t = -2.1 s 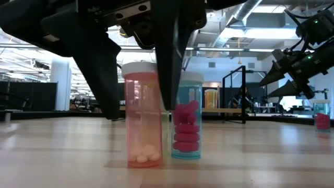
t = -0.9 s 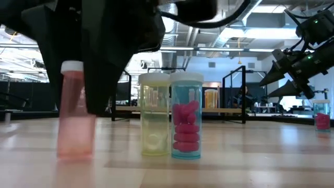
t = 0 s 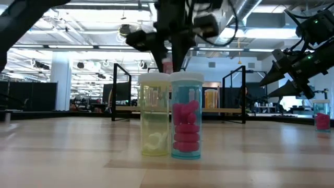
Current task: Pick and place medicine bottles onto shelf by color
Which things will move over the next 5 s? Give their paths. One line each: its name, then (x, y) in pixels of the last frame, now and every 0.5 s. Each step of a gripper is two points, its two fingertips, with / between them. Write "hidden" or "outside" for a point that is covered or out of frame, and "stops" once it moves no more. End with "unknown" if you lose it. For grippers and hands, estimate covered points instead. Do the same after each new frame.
pink pill bottle: (168, 77) (168, 87) (159, 92) (158, 94) (157, 95) (155, 97) stops
robot's left gripper: (164, 78)/(173, 77) (165, 85)/(172, 84) (157, 86)/(161, 86) (156, 92)/(159, 92) (155, 97)/(159, 98) (155, 97)/(158, 98) (154, 97)/(158, 98) (155, 98)/(158, 99) (152, 102)/(156, 103) (152, 100)/(159, 101) (150, 92)/(160, 94)

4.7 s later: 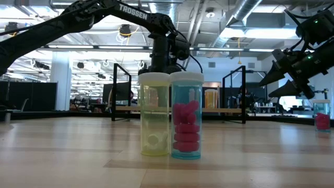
yellow pill bottle: (155, 114) (155, 114) (155, 114) (155, 114) (155, 114) (155, 114) (155, 114) (155, 114) (156, 114) (155, 114) (146, 111)
blue bottle with magenta pills: (187, 115) (187, 115) (187, 115) (187, 115) (187, 115) (187, 115) (187, 115) (187, 115) (188, 115) (191, 115) (194, 115)
robot's left gripper: (151, 96)/(159, 98) (149, 90)/(159, 92) (157, 74)/(168, 74) (180, 55)/(195, 48) (191, 31)/(210, 18) outside (146, 13)/outside (155, 69)/(161, 56) (159, 99)/(167, 101) (160, 104)/(167, 108) (147, 104)/(148, 107)

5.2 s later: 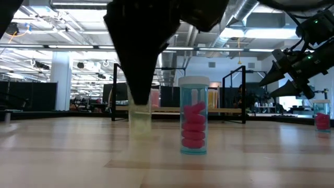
yellow pill bottle: (140, 108) (172, 88) (175, 94) (175, 93) (174, 91) (173, 90) (171, 91) (168, 92) (168, 94) stops
robot's left gripper: (143, 100)/(143, 102) (173, 83)/(174, 85) (173, 95)/(177, 95) (166, 98)/(171, 98) (165, 92)/(169, 92) (173, 91)/(176, 91) (170, 92)/(173, 92) (166, 93)/(168, 93) (166, 95)/(169, 95) (163, 96)/(166, 96) (163, 96)/(166, 96)

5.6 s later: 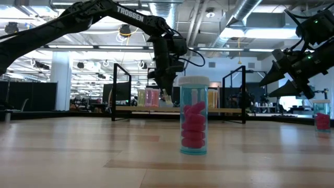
robot's left gripper: (165, 95)/(168, 96) (164, 97)/(167, 98) (165, 99)/(168, 99) (163, 99)/(166, 99) (162, 99)/(165, 100) (160, 99)/(166, 99) (158, 86)/(167, 85) (174, 57)/(187, 52) (204, 19)/(229, 1) (205, 0)/outside outside

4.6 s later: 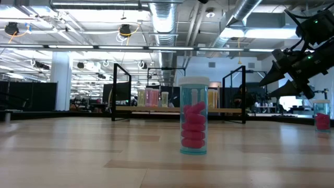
blue bottle with magenta pills: (194, 115) (194, 115) (194, 115) (194, 115) (194, 115) (191, 116) (187, 116) (188, 112) (190, 106) (194, 82) (190, 65)
robot's left gripper: outside outside outside (176, 50)/(218, 21) (196, 89)/(246, 75) (188, 106)/(231, 105) (201, 109)/(220, 108) (214, 102)/(225, 101) (214, 105)/(225, 104) (209, 72)/(218, 70) (201, 68)/(206, 68)

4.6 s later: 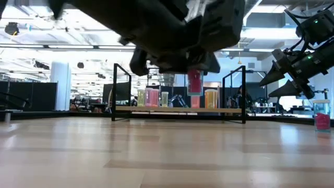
blue bottle with magenta pills: (195, 75) (189, 63) (179, 71) (180, 83) (178, 89) (177, 90) (176, 91) (179, 90) (179, 89) (181, 84) (179, 87)
robot's left gripper: (208, 71)/(216, 69) (196, 66)/(201, 65) (183, 75)/(187, 74) (182, 86)/(186, 86) (180, 90)/(184, 89) (177, 93)/(181, 93) (179, 92)/(183, 92) (181, 89)/(185, 89) (180, 88)/(185, 88) (183, 84)/(187, 84) (181, 85)/(185, 85)

